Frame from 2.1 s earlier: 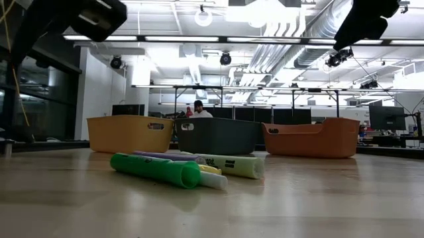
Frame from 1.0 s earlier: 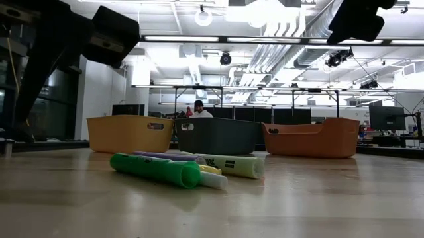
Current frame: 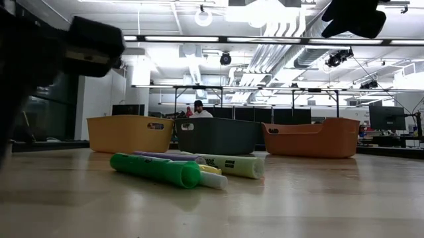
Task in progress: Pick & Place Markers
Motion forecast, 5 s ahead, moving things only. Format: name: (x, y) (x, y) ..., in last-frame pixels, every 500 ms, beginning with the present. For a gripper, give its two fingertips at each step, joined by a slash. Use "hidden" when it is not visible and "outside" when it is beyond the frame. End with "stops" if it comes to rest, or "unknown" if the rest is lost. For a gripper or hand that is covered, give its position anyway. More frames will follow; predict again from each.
teal highlighter: hidden (4, 193) (18, 200) (94, 159) (199, 60) (223, 49) (223, 69) (218, 88) (214, 107) hidden hidden
robot's left gripper: outside outside outside (112, 151)/(98, 154) (185, 75)/(183, 73) (227, 47)/(229, 45) (218, 73)/(220, 72) (217, 108)/(220, 106) (206, 112)/(209, 111) (205, 112)/(210, 111) (206, 110)/(213, 107)
robot's right gripper: (324, 20)/(324, 34) (324, 19)/(324, 34) (324, 19)/(324, 34) (325, 23)/(325, 37) (328, 26)/(328, 40) (342, 51)/(344, 59) (359, 64)/(360, 70) (351, 60)/(354, 65) (344, 63)/(349, 68) (342, 62)/(346, 67) (341, 62)/(345, 66)

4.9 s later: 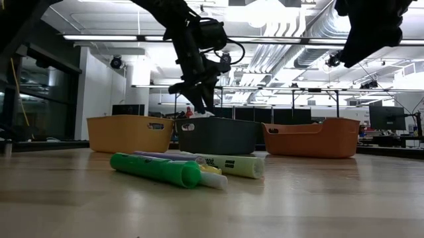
robot's left gripper: (205, 112)/(212, 110) (207, 100)/(214, 96) (210, 75)/(214, 71) (168, 50)/(168, 47) (125, 37)/(123, 33) (110, 38)/(108, 33) (111, 37)/(108, 32) (111, 37)/(108, 33) (111, 37)/(108, 32) (111, 37)/(108, 32) (122, 25)/(119, 20)
robot's right gripper: (342, 62)/(346, 67) (343, 62)/(346, 66) (335, 51)/(334, 59) (275, 47)/(275, 57) (241, 95)/(239, 100) (231, 146)/(228, 146) (227, 157)/(223, 155) (227, 167)/(222, 164) (230, 178)/(228, 176) (226, 170)/(226, 170) (204, 102)/(205, 103)

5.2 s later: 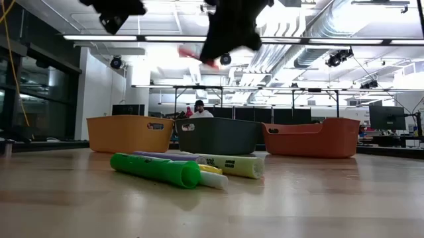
red marker: (198, 58) hidden hidden hidden hidden hidden (197, 19) (168, 58) (139, 102) (139, 120) hidden
robot's left gripper: (146, 9)/(145, 4) outside outside outside outside outside outside (172, 67)/(174, 65) (143, 105)/(145, 105) (138, 130)/(140, 130) (134, 133)/(139, 133)
robot's right gripper: (200, 61)/(201, 62) outside outside outside outside outside outside (263, 15)/(269, 22) stops

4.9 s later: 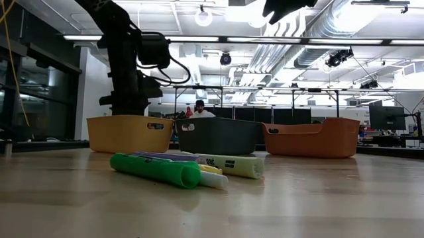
red marker: hidden hidden hidden hidden hidden hidden hidden (242, 166) (244, 166) (247, 166) (252, 164)
robot's left gripper: (134, 133)/(139, 133) (141, 124)/(146, 123) (157, 73)/(159, 68) (140, 52)/(139, 47) (115, 25)/(111, 15) (102, 15)/(98, 5) (102, 15)/(98, 5) (102, 16)/(97, 6) (102, 16)/(97, 6) (101, 20)/(96, 10) (102, 20)/(97, 11)
robot's right gripper: (263, 16)/(270, 23) (262, 16)/(269, 23) (252, 15)/(260, 25) outside/(207, 7) outside/(186, 13) (173, 18)/(190, 35) (211, 104)/(230, 111) (233, 160)/(254, 163) (242, 186)/(261, 184) (253, 192)/(263, 187) (267, 189)/(268, 187)

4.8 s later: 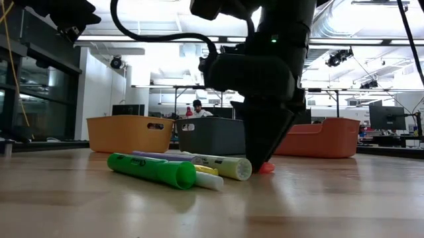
red marker: (252, 165) (252, 164) (234, 131) (203, 39) hidden hidden hidden hidden hidden hidden hidden
robot's left gripper: (101, 20)/(96, 10) (102, 20)/(97, 11) (102, 20)/(98, 11) (114, 2)/outside outside outside outside outside outside outside outside
robot's right gripper: (266, 190)/(269, 187) (264, 187)/(265, 186) (247, 137)/(248, 137) (208, 45)/(210, 46) outside outside outside outside stops

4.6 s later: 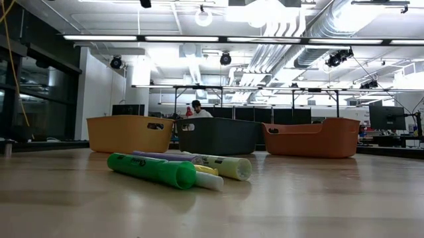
red marker: hidden hidden hidden hidden hidden (156, 64) (140, 100) (136, 115) hidden hidden hidden
robot's left gripper: outside outside outside outside outside (162, 65)/(163, 63) (143, 105)/(145, 104) (139, 121)/(144, 119) (148, 108)/(152, 106) (153, 55)/(154, 50) (137, 20)/(136, 13)
robot's right gripper: outside outside outside outside outside (246, 4)/(253, 11) (254, 21)/(261, 26) (253, 39)/(261, 45) (234, 21)/(242, 31) outside/(207, 9) outside/(182, 12)

